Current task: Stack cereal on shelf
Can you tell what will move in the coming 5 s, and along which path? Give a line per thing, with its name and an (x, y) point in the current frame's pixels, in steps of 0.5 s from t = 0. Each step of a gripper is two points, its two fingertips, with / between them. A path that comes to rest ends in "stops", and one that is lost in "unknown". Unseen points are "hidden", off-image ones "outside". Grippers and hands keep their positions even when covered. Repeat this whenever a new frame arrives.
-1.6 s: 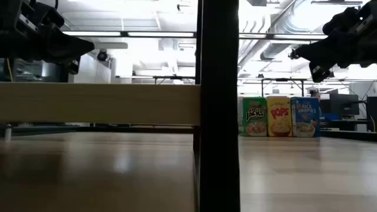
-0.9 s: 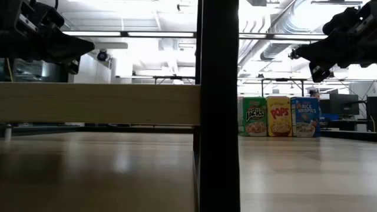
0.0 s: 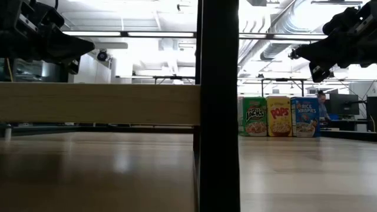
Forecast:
left gripper: (94, 46)/(92, 48) (100, 27)/(99, 30) (106, 8)/(106, 12) (122, 0)/(123, 6) (135, 1)/(135, 9) (139, 2)/(138, 12) (141, 0)/(140, 8) (142, 0)/(141, 6) stops
right gripper: (295, 51)/(296, 53) (295, 51)/(296, 53) (295, 51)/(296, 53) (293, 36)/(295, 37) (301, 35)/(299, 35) (316, 50)/(308, 49) (303, 75)/(309, 73) (301, 89)/(303, 86) (301, 91)/(303, 89) (303, 98)/(305, 96) (305, 105)/(307, 102)

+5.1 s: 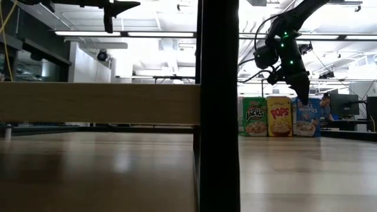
blue Rice Krispies cereal box: (307, 117) (305, 117) (305, 117) (305, 117) (307, 117) (318, 110) (293, 63) (227, 29) (152, 0) (147, 5) (141, 18)
right gripper: (305, 106)/(307, 104) (304, 104)/(306, 102) (303, 105)/(305, 103) (302, 109)/(304, 106) (303, 109)/(305, 107) (314, 101)/(315, 99) (295, 49)/(292, 46) outside outside outside outside

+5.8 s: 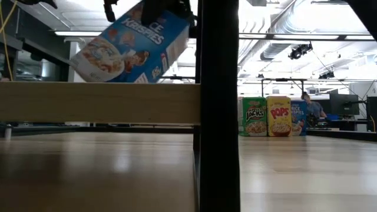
blue Rice Krispies cereal box: (133, 47) (134, 50) (137, 49) (122, 32) (107, 15) (114, 17) (108, 11) (108, 13) (119, 20) (133, 27) (147, 35)
left gripper: outside outside outside outside outside (88, 5)/(106, 16) (92, 14)/(106, 24) (95, 21)/(103, 25) (110, 26)/(114, 32) (128, 32)/(127, 40) (147, 38)/(141, 49)
right gripper: (145, 26)/(152, 34) (153, 30)/(159, 38) (158, 30)/(163, 38) (141, 15)/(148, 23) (125, 0)/(133, 8) (130, 6)/(137, 14) (125, 4)/(132, 11) (136, 6)/(145, 18) outside outside outside

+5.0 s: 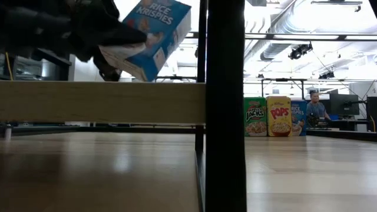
blue Rice Krispies cereal box: (147, 35) (154, 50) (151, 53) (138, 50) (134, 50) (134, 49) (134, 49) (131, 48) (128, 47) stops
wooden shelf with black frame: (124, 103) (127, 102) (131, 102) stops
left gripper: (147, 38)/(141, 49) (150, 56)/(146, 64) (149, 66)/(146, 72) (136, 53)/(139, 67) (115, 34)/(128, 62) (97, 40)/(117, 68) (117, 50)/(122, 63) (122, 56)/(123, 62) (119, 57)/(121, 62) (116, 51)/(118, 58) outside

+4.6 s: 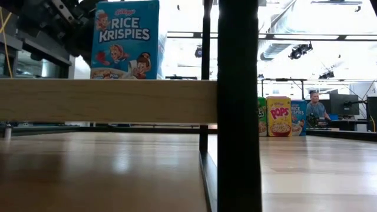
right gripper: outside outside outside outside outside outside outside outside (133, 0)/(149, 16) (132, 5)/(149, 21) (131, 14)/(149, 31)

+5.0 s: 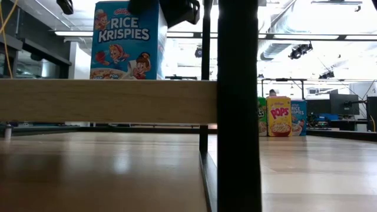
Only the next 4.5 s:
blue Rice Krispies cereal box: (128, 48) (128, 48) (140, 49) (145, 49) (158, 44) (156, 45) (167, 52) stops
wooden shelf with black frame: (133, 101) (133, 101) (133, 101) (133, 101) (142, 101) stops
right gripper: (131, 14)/(149, 31) (134, 21)/(145, 31) (145, 25)/(155, 34) (153, 27)/(162, 35) (167, 21)/(174, 29) (163, 22)/(170, 31) (163, 21)/(175, 34) (165, 14)/(176, 23) (166, 6)/(176, 13) (167, 0)/(177, 4)

